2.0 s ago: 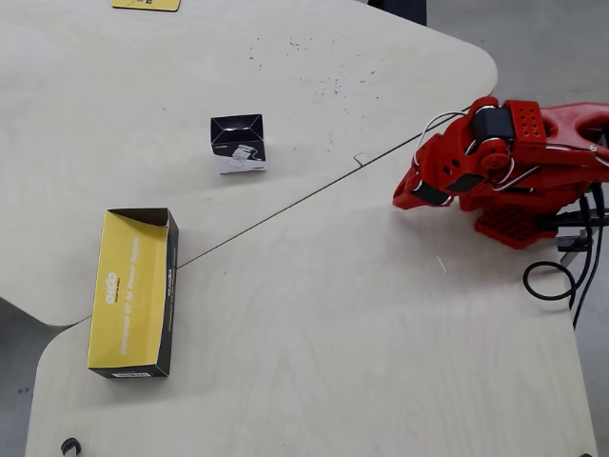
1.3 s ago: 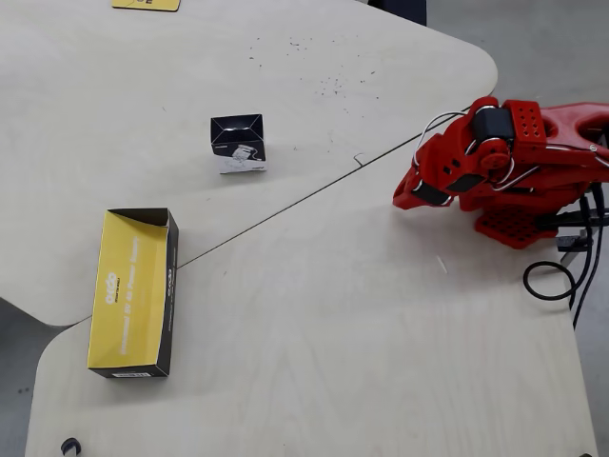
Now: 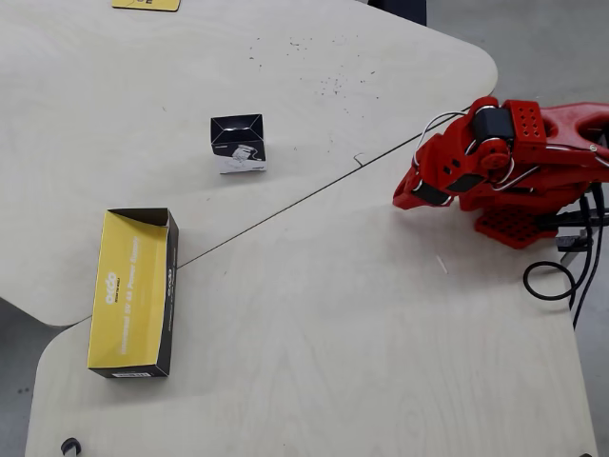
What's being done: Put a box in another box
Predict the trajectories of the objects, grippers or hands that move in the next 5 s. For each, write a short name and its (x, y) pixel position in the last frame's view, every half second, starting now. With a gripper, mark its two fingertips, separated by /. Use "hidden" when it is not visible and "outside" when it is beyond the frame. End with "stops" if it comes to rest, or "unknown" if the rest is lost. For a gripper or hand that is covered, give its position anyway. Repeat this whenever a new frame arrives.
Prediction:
small black and white box: (238, 144) (238, 144) (238, 144) (238, 144) (238, 144) (238, 144) (238, 144) (238, 144) (237, 141) (227, 125) (185, 121)
gripper: (395, 202)/(395, 202) (395, 204)/(395, 204) (391, 205)/(390, 209) (338, 103)/(320, 114) (280, 56)/(257, 94) (235, 67)/(218, 121) (227, 84)/(214, 138) (234, 98)/(223, 151) (241, 111)/(233, 157) (240, 113)/(235, 139) (192, 90)/(177, 111)

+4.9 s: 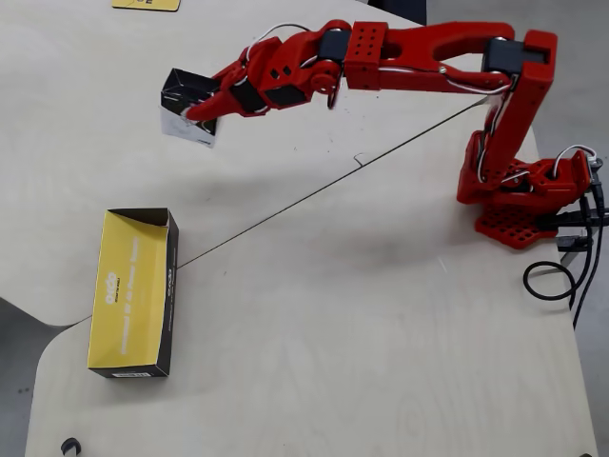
small black and white box: (190, 108) (165, 173) (158, 237) (142, 254) (140, 267) (134, 275) stops
gripper: (200, 90)/(187, 113) (177, 145)/(156, 156) (169, 227)/(140, 232) (157, 242)/(129, 247) (156, 246)/(126, 254) (174, 237)/(128, 258) (263, 179)/(248, 203) (344, 192)/(344, 192) (361, 192)/(361, 192) (393, 198)/(393, 198) (393, 200)/(393, 200)

